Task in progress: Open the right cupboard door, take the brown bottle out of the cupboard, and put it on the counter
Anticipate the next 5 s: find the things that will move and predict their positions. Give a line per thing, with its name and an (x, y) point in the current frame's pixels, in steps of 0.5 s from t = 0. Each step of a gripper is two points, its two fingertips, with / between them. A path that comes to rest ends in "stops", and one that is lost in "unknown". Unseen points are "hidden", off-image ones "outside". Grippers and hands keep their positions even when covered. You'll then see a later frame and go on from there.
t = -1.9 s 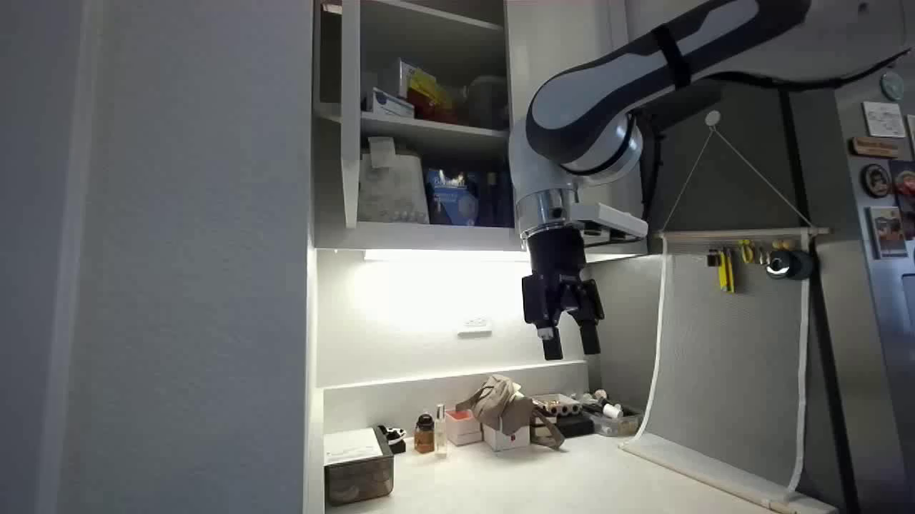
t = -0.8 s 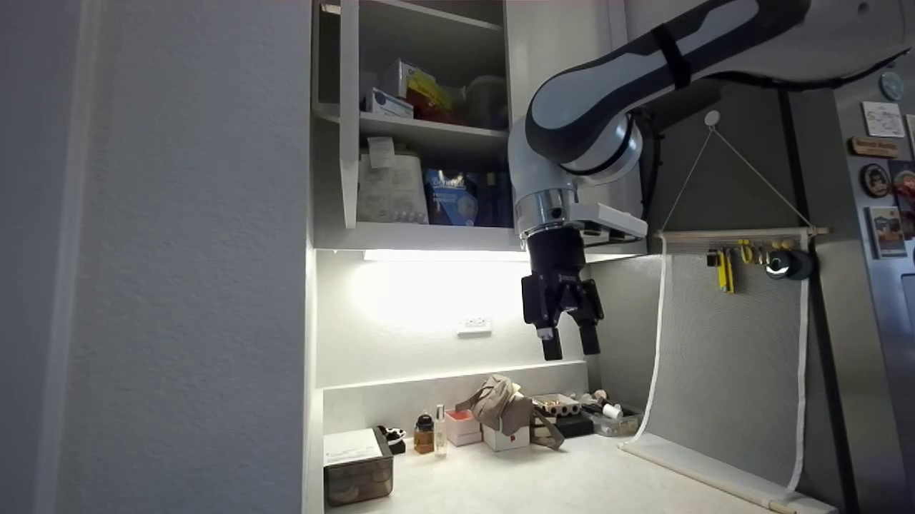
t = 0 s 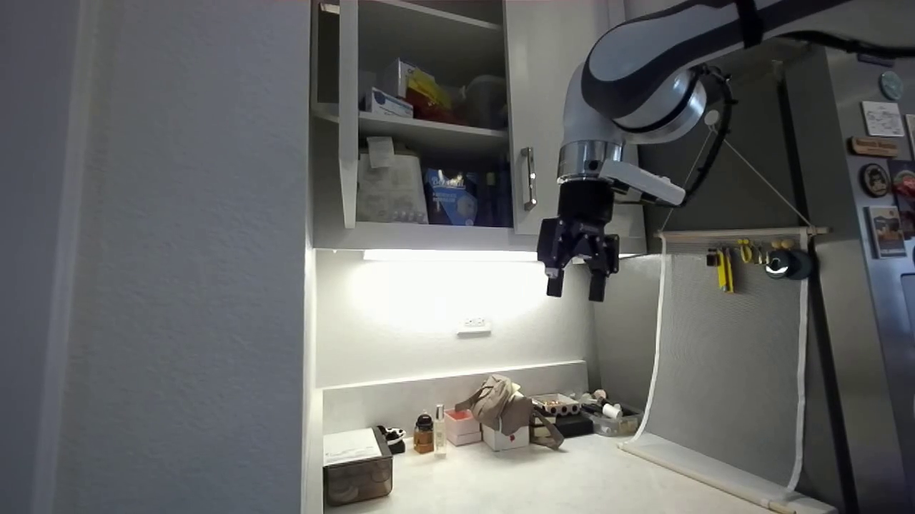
gripper: (592, 301)/(554, 297) (570, 259)/(530, 250) (547, 232)/(510, 222) (552, 215)/(516, 209) (552, 199)/(516, 194) (553, 193)/(517, 189) (541, 193)/(513, 192) (534, 195)/(516, 195) (535, 195)/(518, 194) (545, 191)/(527, 190) (554, 189)/(536, 187)

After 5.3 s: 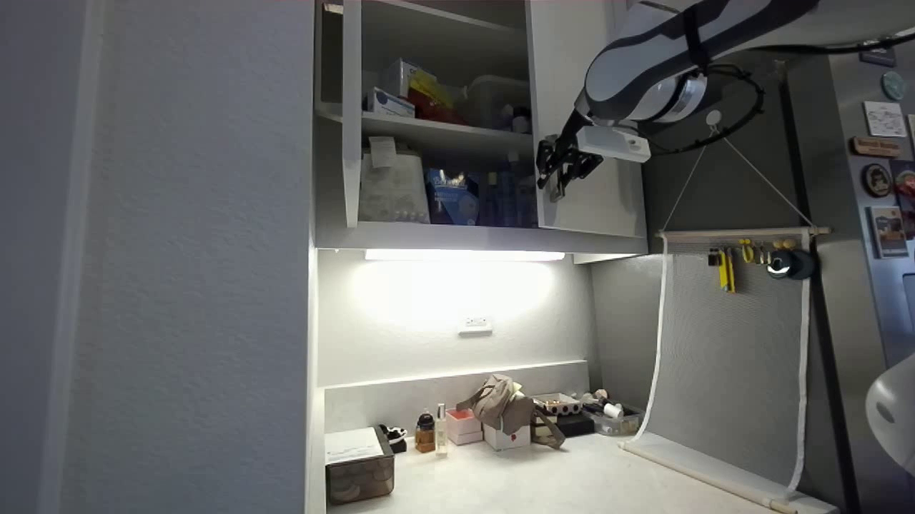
gripper: (559, 188)/(542, 186) (571, 186)/(554, 183) (572, 186)/(556, 183) (621, 196)/(588, 197) (659, 212)/(619, 220) (615, 205)/(576, 210) (564, 194)/(519, 198) (562, 196)/(517, 199) (552, 194)/(509, 195) (532, 188)/(494, 185) (537, 173)/(501, 175)

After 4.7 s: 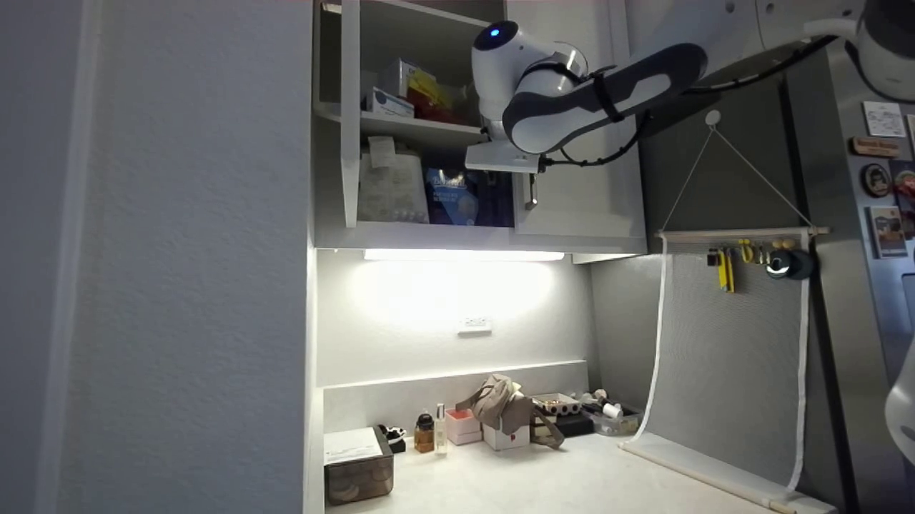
white cupboard door with metal handle: (573, 114) (573, 114) (573, 114) (574, 114) (579, 114) (591, 113) (607, 111) (620, 110) (627, 110) (646, 109) (664, 107)
gripper: (531, 181)/(494, 178) (539, 172)/(503, 176) (545, 176)/(513, 183) (538, 179)/(514, 183) (565, 155)/(531, 166) (594, 124)/(558, 141) (628, 104)/(588, 123) (648, 114)/(603, 129) (655, 130)/(607, 143) (697, 120)/(644, 141) (735, 112)/(679, 138)

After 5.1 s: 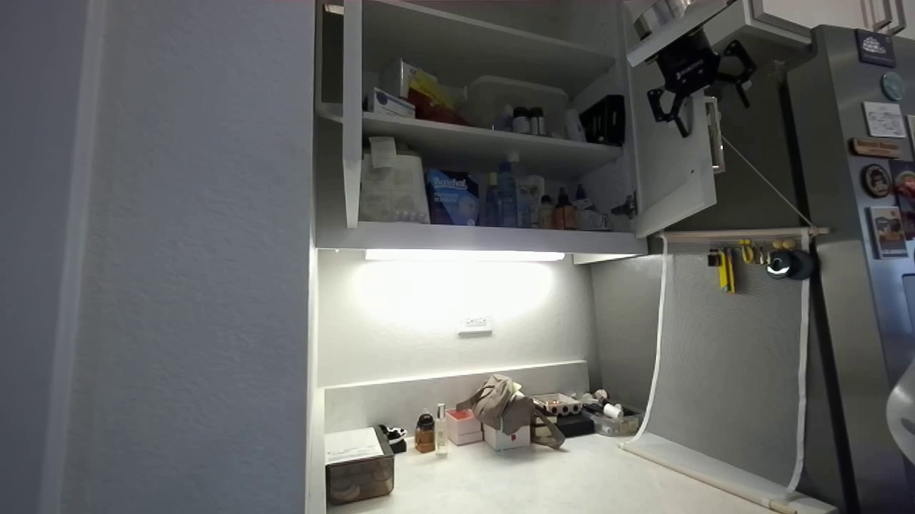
white cupboard door with metal handle: (669, 107) (665, 107) (660, 107) (655, 107) (650, 107) (650, 107) (651, 107) (657, 107) (663, 107) (680, 107) (686, 107)
gripper: (743, 110)/(687, 137) (747, 108)/(689, 133) (701, 103)/(644, 122) (682, 95)/(627, 110) (629, 106)/(580, 112) (571, 135)/(535, 140) (552, 151)/(544, 152) (587, 153)/(587, 153) (657, 141)/(657, 141) (698, 135)/(697, 135) (706, 137)/(705, 137)

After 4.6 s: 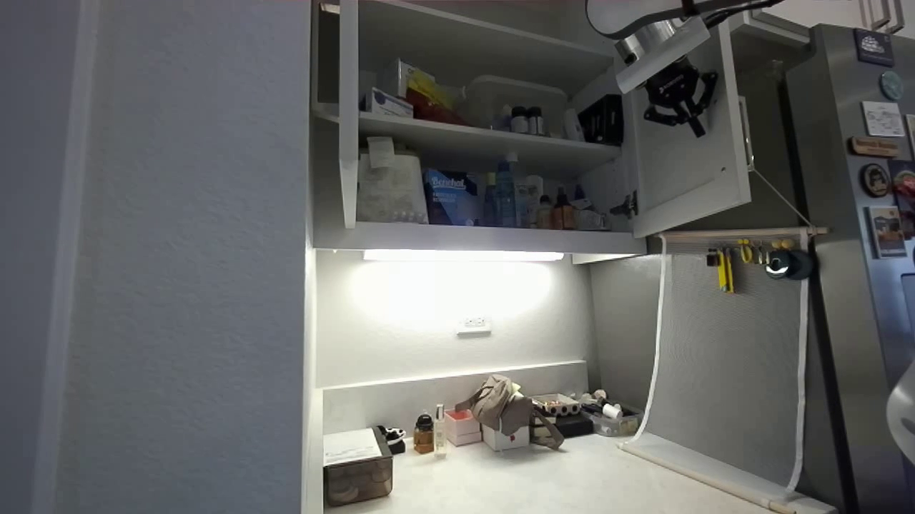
gripper: (700, 135)/(699, 136) (707, 138)/(707, 138) (705, 143)/(705, 143) (651, 144)/(650, 144) (594, 149)/(568, 153) (564, 165)/(522, 172) (565, 170)/(526, 180) (570, 184)/(533, 194) (575, 199)/(539, 207) (579, 205)/(544, 213) (575, 213)/(542, 219)

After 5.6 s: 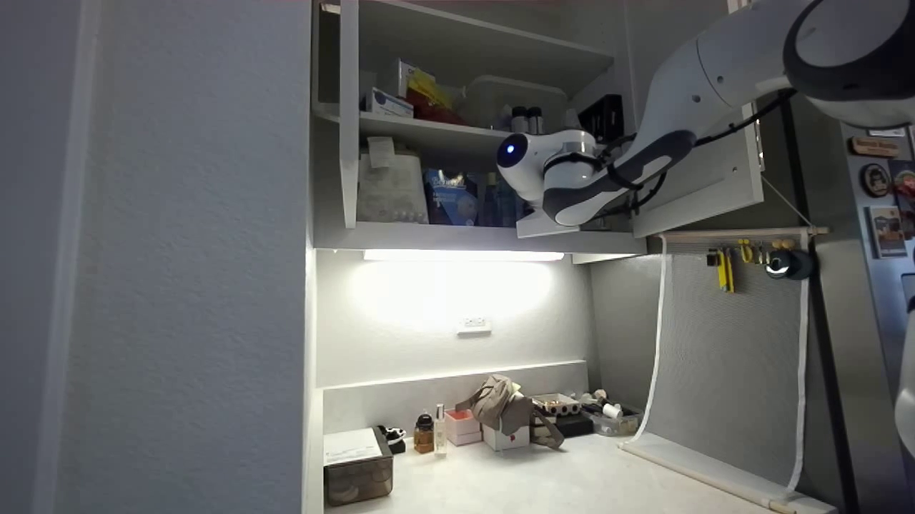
gripper: (580, 217)/(547, 222) (585, 217)/(552, 223) (575, 220)/(557, 223) (567, 221)/(549, 223) (569, 215)/(551, 217) (577, 202)/(559, 203) (572, 188)/(553, 189) (567, 184)/(546, 183) (567, 191)/(544, 190) (567, 215)/(543, 216) (570, 238)/(545, 239)

